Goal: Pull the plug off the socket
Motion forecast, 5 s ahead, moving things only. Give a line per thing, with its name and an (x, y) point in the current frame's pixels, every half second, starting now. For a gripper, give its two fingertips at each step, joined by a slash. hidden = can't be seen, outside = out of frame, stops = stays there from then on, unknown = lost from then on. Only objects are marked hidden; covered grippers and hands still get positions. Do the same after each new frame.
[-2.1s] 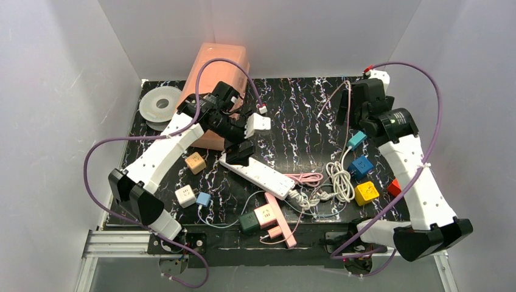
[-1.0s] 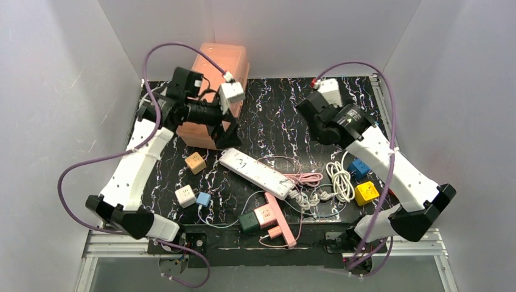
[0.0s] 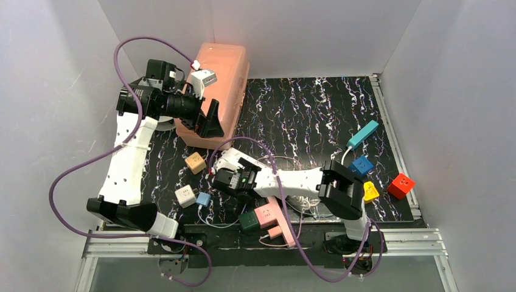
white power strip: (257, 173) (262, 170) (277, 163) (294, 145) (310, 130) (319, 127) (319, 127) (319, 127) (320, 127) (321, 125) (322, 121)
pink power strip: (281, 219) (281, 219) (281, 223) (281, 223) (282, 222) (282, 222) (282, 222) (282, 221) (281, 217) (281, 205) (282, 190)
pink cube socket: (265, 215) (266, 213) (266, 216) (266, 216) (266, 216) (267, 215) (267, 215) (267, 215) (265, 211) (265, 199) (268, 185)
dark green cube plug: (249, 223) (249, 219) (249, 221) (249, 221) (249, 220) (250, 219) (250, 218) (250, 218) (249, 215) (249, 203) (252, 188)
small pink charger plug: (275, 232) (274, 230) (272, 235) (272, 235) (273, 235) (273, 234) (273, 234) (273, 233) (272, 230) (272, 216) (274, 201)
robot's left gripper: (208, 122)/(224, 134) (207, 122)/(223, 135) (207, 124)/(222, 138) (208, 126)/(222, 141) (208, 127)/(222, 142) (209, 132)/(222, 148) (215, 156)/(226, 175) (208, 151)/(221, 171) (203, 149)/(220, 166) (225, 151)/(237, 171) (250, 166)/(255, 189)
robot's right gripper: (249, 190)/(259, 172) (260, 169)/(262, 166) (272, 159)/(278, 156) (293, 136)/(300, 137) (316, 124)/(322, 126) (312, 114)/(332, 120) (283, 175)/(305, 172) (273, 218)/(292, 212) (275, 222)/(283, 219) (284, 193)/(288, 192) (275, 188)/(283, 186)

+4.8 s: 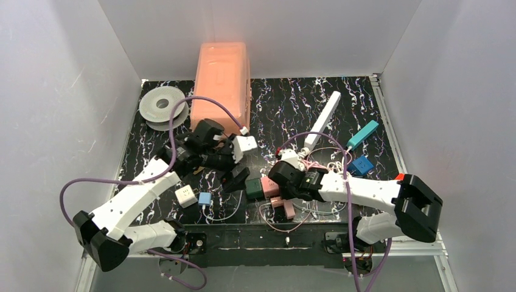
pink power strip: (284, 191) (278, 189) (278, 188) (278, 188) (281, 185) (282, 185) (284, 186) (285, 186) (284, 186) (280, 187) (273, 187)
pink cube socket: (270, 186) (264, 183) (265, 183) (265, 183) (268, 181) (268, 179) (270, 179) (271, 178) (270, 179) (265, 180) (254, 183)
dark green cube plug: (254, 190) (249, 186) (249, 187) (248, 188) (252, 186) (251, 185) (252, 185) (252, 185) (251, 185) (244, 185) (236, 188)
small pink charger plug: (277, 202) (270, 199) (270, 198) (271, 198) (275, 193) (275, 193) (276, 192) (275, 192) (274, 192) (270, 195) (262, 196)
robot's left gripper: (239, 164)/(246, 187) (252, 164)/(258, 187) (248, 160)/(256, 184) (247, 158)/(255, 181) (256, 162)/(264, 184) (259, 170)/(267, 191) (261, 173)/(269, 191) (265, 174)/(271, 186) (262, 175)/(268, 187) (257, 177)/(263, 190) (248, 178)/(254, 191)
robot's right gripper: (282, 191)/(287, 190) (269, 186)/(286, 182) (269, 208)/(287, 201) (279, 208)/(284, 206) (284, 199)/(290, 197) (285, 198)/(291, 196) (286, 198)/(292, 195) (285, 197)/(291, 194) (284, 196)/(290, 194) (280, 198)/(286, 196) (273, 200)/(279, 197)

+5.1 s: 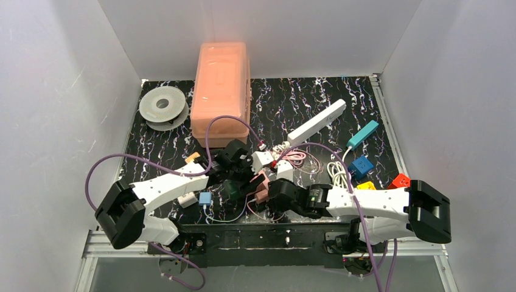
white power strip: (317, 122) (325, 116) (343, 112) (342, 113) (341, 114) (338, 116) (336, 117) stops
pink power strip: (272, 187) (284, 172) (304, 174) (305, 175) (303, 177) (294, 177) (290, 177) (290, 177) (286, 178) (281, 181) (280, 182)
pink cube socket: (252, 183) (240, 200) (234, 195) (239, 180) (239, 176) stops
dark green cube plug: (235, 189) (221, 200) (216, 196) (223, 183) stops
small pink charger plug: (261, 196) hidden hidden (295, 186) (294, 187) (289, 187) hidden hidden hidden hidden hidden
robot's left gripper: (248, 178)/(254, 191) (238, 193)/(242, 206) (233, 187)/(236, 202) (240, 166)/(244, 179) (242, 160)/(249, 182) (275, 154)/(279, 177) (281, 176)/(286, 198) (283, 185)/(284, 190) (277, 187)/(277, 192) (273, 190)/(273, 196) (273, 189)/(272, 195)
robot's right gripper: (273, 200)/(279, 197) (287, 195)/(295, 194) (300, 193)/(307, 193) (301, 195)/(308, 195) (301, 197)/(308, 197) (292, 196)/(299, 195) (289, 194)/(296, 193) (289, 195)/(295, 194) (289, 179)/(302, 181) (279, 175)/(292, 177) (274, 177)/(287, 179)

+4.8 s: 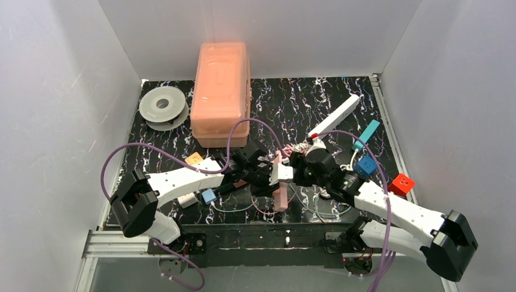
white power strip: (334, 119) (334, 119) (334, 119) (335, 118) (337, 115) (341, 112) (344, 110) stops
pink power strip: (280, 182) (281, 181) (282, 179) (285, 176) (297, 178) (310, 179) (316, 171) (315, 168) (311, 170) stops
robot's left gripper: (272, 190)/(272, 196) (274, 187)/(274, 194) (276, 185)/(276, 191) (278, 181)/(277, 187) (267, 173)/(267, 180) (266, 165)/(266, 172) (278, 128)/(280, 134) (276, 123)/(278, 128) (268, 128)/(277, 146) (260, 123)/(273, 140) (203, 153)/(220, 167)
robot's right gripper: (277, 174)/(290, 176) (272, 178)/(282, 180) (276, 176)/(282, 177) (279, 171)/(285, 172) (294, 177)/(300, 178) (305, 176)/(311, 177) (312, 167)/(318, 169) (310, 165)/(316, 167) (307, 168)/(312, 170) (303, 158)/(321, 163) (289, 150)/(310, 148)

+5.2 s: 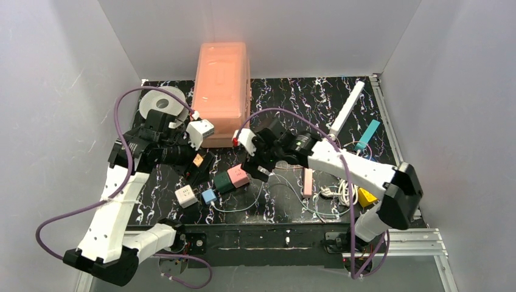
pink cube socket: (238, 176) (238, 176) (238, 176) (241, 178) (247, 180) (261, 175) (276, 178) (276, 179) (272, 181) (271, 183) (272, 186)
dark green cube plug: (223, 182) (223, 182) (223, 182) (224, 180) (230, 179) (245, 166) (262, 165) (261, 167) (257, 168) stops
robot's left gripper: (192, 161)/(210, 179) (183, 157)/(203, 178) (184, 157)/(204, 179) (183, 152)/(203, 176) (183, 152)/(203, 177) (201, 156)/(211, 190) (213, 151)/(217, 187) (248, 155)/(241, 185) (263, 159)/(252, 185) (268, 163)/(255, 185) (267, 163)/(258, 178)
robot's right gripper: (252, 175)/(258, 155) (238, 180)/(237, 160) (234, 186)/(232, 166) (241, 193)/(240, 176) (246, 191)/(248, 177) (255, 182)/(261, 166) (272, 195)/(280, 183) (266, 190)/(274, 181) (263, 191)/(270, 182) (264, 194)/(269, 185) (265, 196)/(271, 187)

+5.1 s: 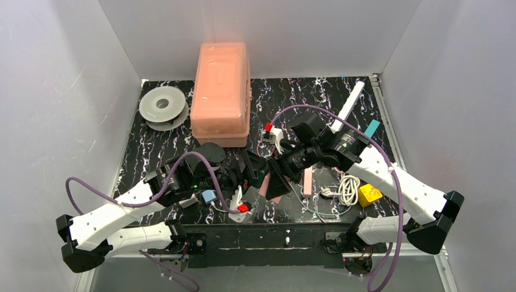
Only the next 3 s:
pink cube socket: (272, 186) (270, 183) (273, 186) (276, 187) (283, 191) (293, 198) (298, 202)
dark green cube plug: (257, 171) (256, 168) (258, 171) (260, 172) (258, 171) (251, 167) (247, 165)
robot's left gripper: (267, 163)/(257, 179) (265, 160)/(257, 175) (266, 163)/(258, 176) (269, 164)/(260, 176) (271, 165)/(262, 178) (260, 156)/(251, 169) (245, 153)/(238, 167)
robot's right gripper: (265, 196)/(271, 187) (264, 193)/(270, 184) (266, 196)/(272, 186) (269, 198)/(275, 187) (272, 199)/(278, 188) (287, 210)/(292, 199) (294, 208)/(301, 198)

